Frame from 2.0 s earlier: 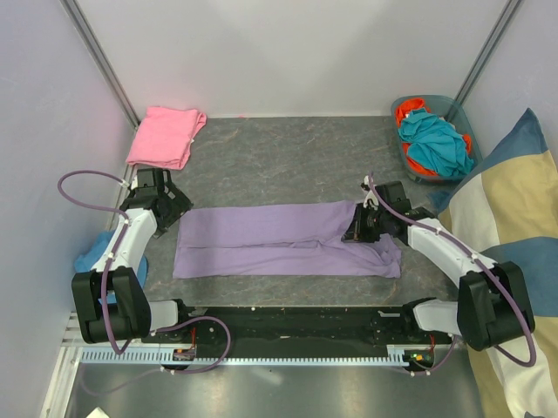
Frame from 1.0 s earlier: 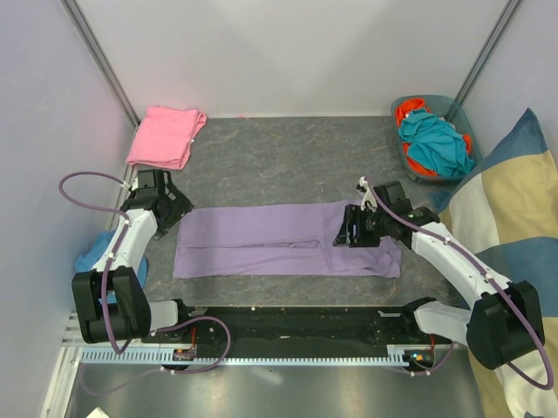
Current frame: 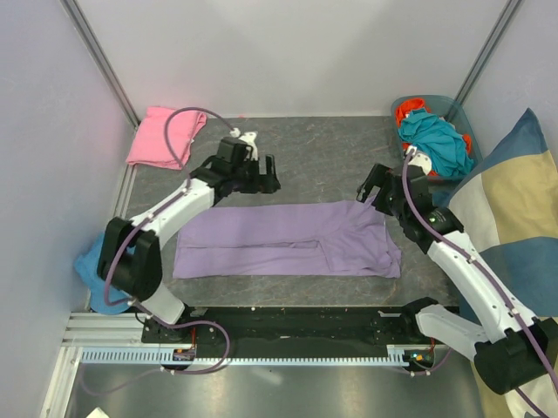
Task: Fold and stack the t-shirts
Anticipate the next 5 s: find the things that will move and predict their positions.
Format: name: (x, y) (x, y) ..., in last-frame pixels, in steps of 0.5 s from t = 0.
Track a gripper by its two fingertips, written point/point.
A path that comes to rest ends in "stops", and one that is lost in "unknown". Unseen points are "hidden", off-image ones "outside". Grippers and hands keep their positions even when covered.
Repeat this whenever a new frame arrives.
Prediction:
purple t-shirt: (289, 240) (289, 240) (289, 240) (289, 240) (289, 240) (295, 233) (280, 209) (264, 197) (252, 194) (244, 194) (252, 199)
robot's left gripper: (253, 185)/(279, 186) (266, 187)/(291, 191) (311, 179)/(329, 191) (331, 198)/(345, 212) (339, 205)/(346, 213) (345, 205)/(345, 205) (324, 169)/(324, 169) (275, 144)/(275, 144) (253, 145)/(253, 145) (238, 144)/(238, 144) (236, 147)/(236, 147)
robot's right gripper: (359, 189)/(387, 200) (358, 203)/(385, 214) (358, 209)/(385, 219) (359, 215)/(385, 225) (359, 217)/(386, 226) (359, 220)/(386, 229) (358, 233)/(383, 243) (327, 238)/(348, 249) (265, 243)/(287, 251) (239, 235)/(254, 241) (253, 242)/(253, 242)

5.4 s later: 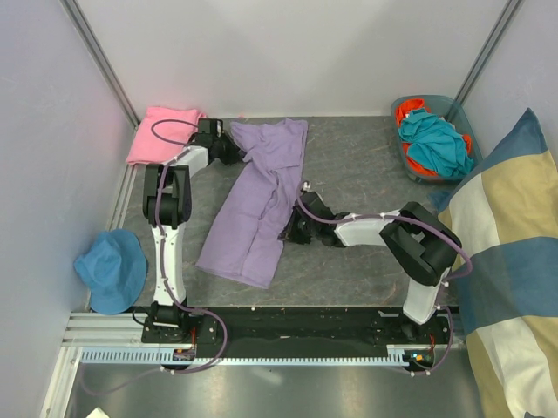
purple t-shirt: (259, 203) (274, 209) (289, 215) (301, 219) stops
robot's left gripper: (249, 157)/(249, 157) (260, 168)/(260, 168) (263, 177)/(263, 177) (276, 157)/(276, 157) (270, 159)/(280, 152) (226, 173)/(244, 159) (242, 244)/(264, 232) (254, 266)/(277, 257) (258, 284)/(278, 277) (255, 293)/(268, 287) (263, 295)/(270, 291)
robot's right gripper: (281, 238)/(281, 238) (313, 244)/(313, 244) (337, 256)/(344, 256) (327, 244)/(352, 245) (327, 244)/(353, 245) (325, 243)/(351, 243) (323, 243)/(348, 242) (323, 244)/(348, 243) (328, 251)/(354, 251) (334, 259)/(359, 262) (332, 274)/(357, 277)

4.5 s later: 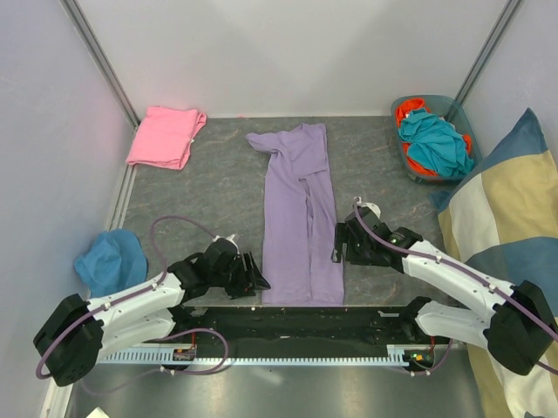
purple t-shirt: (300, 215) (300, 215) (300, 215) (299, 216) (297, 217) (295, 219) (293, 222) (292, 222) (293, 208) (294, 197) (294, 193)
robot's left gripper: (254, 293)/(269, 287) (262, 295)/(270, 291) (268, 294)/(268, 294) (267, 294)/(267, 294) (263, 295)/(263, 295) (260, 297)/(260, 297) (253, 297)/(253, 297) (249, 301)/(249, 301) (269, 267)/(269, 267) (279, 218)/(279, 218) (268, 207)/(268, 207)
robot's right gripper: (332, 257)/(358, 259) (333, 272)/(358, 276) (331, 284)/(356, 289) (336, 295)/(355, 300) (325, 294)/(339, 299) (327, 301)/(327, 301) (329, 303)/(329, 303) (328, 306)/(328, 306) (326, 258)/(326, 258) (328, 220)/(328, 220) (327, 208)/(327, 208)

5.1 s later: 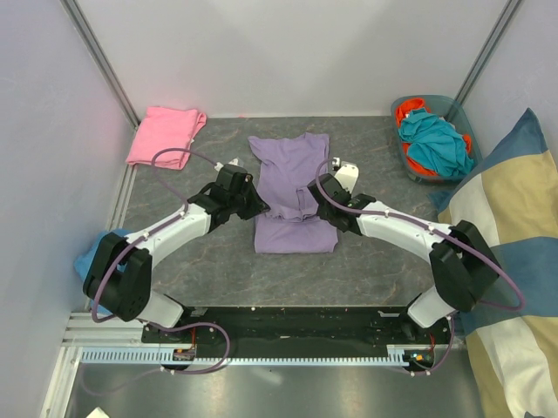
purple t-shirt: (294, 193) (294, 192) (294, 191) (294, 191) (294, 191) (294, 191) (294, 191) (294, 191) (294, 191) (290, 198) (282, 216)
robot's left gripper: (268, 207)/(268, 207) (270, 200)/(270, 200) (264, 197)/(271, 193) (230, 193)/(252, 180) (240, 250)/(264, 240) (247, 247)/(270, 237) (253, 239)/(275, 229) (254, 240)/(273, 232) (257, 243)/(268, 238) (266, 239)/(266, 239) (256, 272)/(256, 272)
robot's right gripper: (327, 208)/(327, 208) (326, 204)/(326, 204) (317, 196)/(331, 199) (337, 192)/(361, 199) (337, 234)/(358, 241) (328, 241)/(343, 246) (326, 240)/(338, 244) (324, 239)/(334, 243) (323, 238)/(332, 241) (328, 243)/(328, 243) (327, 261)/(327, 261)

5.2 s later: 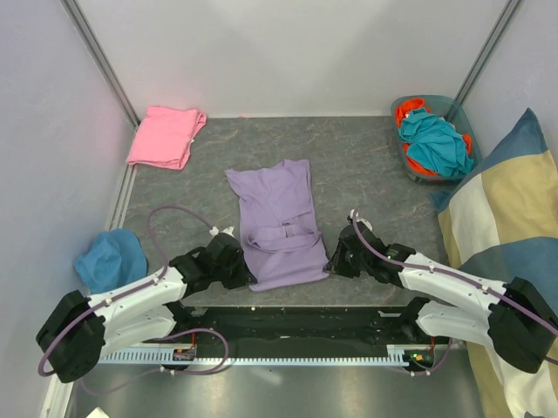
purple t-shirt: (279, 225) (277, 215) (276, 204) (275, 198) (274, 193) stops
robot's left gripper: (255, 280)/(255, 280) (259, 258)/(259, 258) (251, 218)/(251, 218) (250, 185)/(250, 185) (247, 177)/(247, 177) (194, 179)/(213, 161) (212, 198)/(232, 182) (233, 206)/(255, 193) (233, 208)/(255, 195) (229, 208)/(252, 196) (223, 186)/(245, 173)
robot's right gripper: (326, 269)/(326, 269) (311, 231)/(311, 231) (312, 198)/(312, 198) (300, 172)/(300, 172) (301, 163)/(301, 163) (323, 154)/(335, 160) (313, 179)/(328, 184) (306, 191)/(328, 196) (309, 203)/(330, 208) (304, 209)/(325, 215) (290, 218)/(309, 225)

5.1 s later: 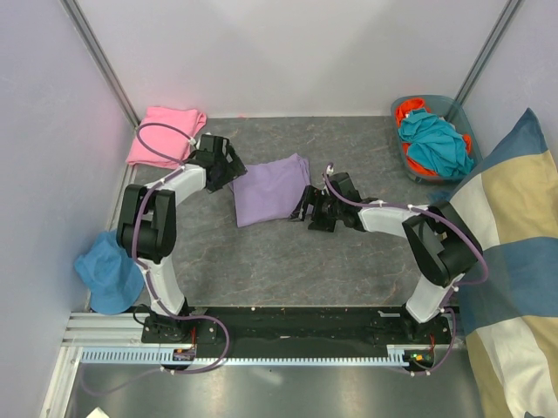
purple t-shirt: (273, 191) (273, 191) (275, 192) (277, 205) (274, 229) (273, 246) stops
robot's left gripper: (223, 186)/(245, 173) (231, 179)/(251, 167) (254, 170)/(255, 169) (245, 199)/(245, 199) (242, 246)/(242, 246) (225, 268)/(244, 247) (224, 223)/(248, 209) (237, 212)/(262, 206) (229, 213)/(255, 208) stops
robot's right gripper: (290, 219)/(309, 226) (288, 218)/(307, 225) (288, 218)/(307, 225) (292, 213)/(311, 220) (300, 202)/(320, 209) (305, 198)/(326, 204) (314, 215)/(335, 222) (294, 234)/(315, 241) (288, 240)/(309, 247) (301, 245)/(326, 251) (291, 242)/(313, 249)

